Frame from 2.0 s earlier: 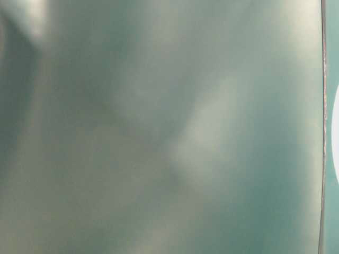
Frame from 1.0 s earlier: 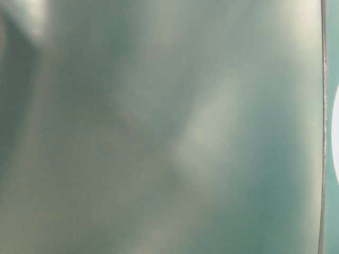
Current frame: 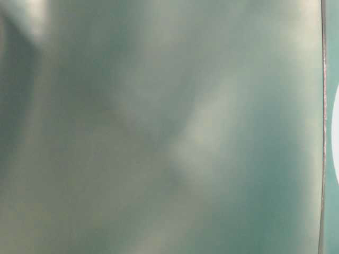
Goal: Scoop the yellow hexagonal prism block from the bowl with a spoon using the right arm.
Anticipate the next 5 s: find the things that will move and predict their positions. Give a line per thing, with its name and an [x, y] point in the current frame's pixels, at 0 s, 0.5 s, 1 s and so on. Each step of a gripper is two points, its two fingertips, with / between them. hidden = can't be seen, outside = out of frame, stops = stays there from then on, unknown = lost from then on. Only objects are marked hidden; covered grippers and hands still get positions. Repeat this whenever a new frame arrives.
red plastic spoon: hidden [314, 42] [317, 57] [330, 59] [335, 63] [334, 78] [332, 101] [305, 112] [258, 113] [211, 115] [186, 110]
yellow hexagonal prism block: hidden hidden hidden hidden hidden hidden hidden hidden hidden [194, 155] [189, 150]
black robot gripper: outside [282, 36]/[286, 32] [301, 48]/[305, 44] [329, 61]/[330, 56] [338, 75]/[338, 70] [338, 92]/[338, 88] [337, 109]/[338, 105] [308, 114]/[311, 110] [257, 109]/[261, 105] [205, 104]/[210, 100] [177, 96]/[184, 92]

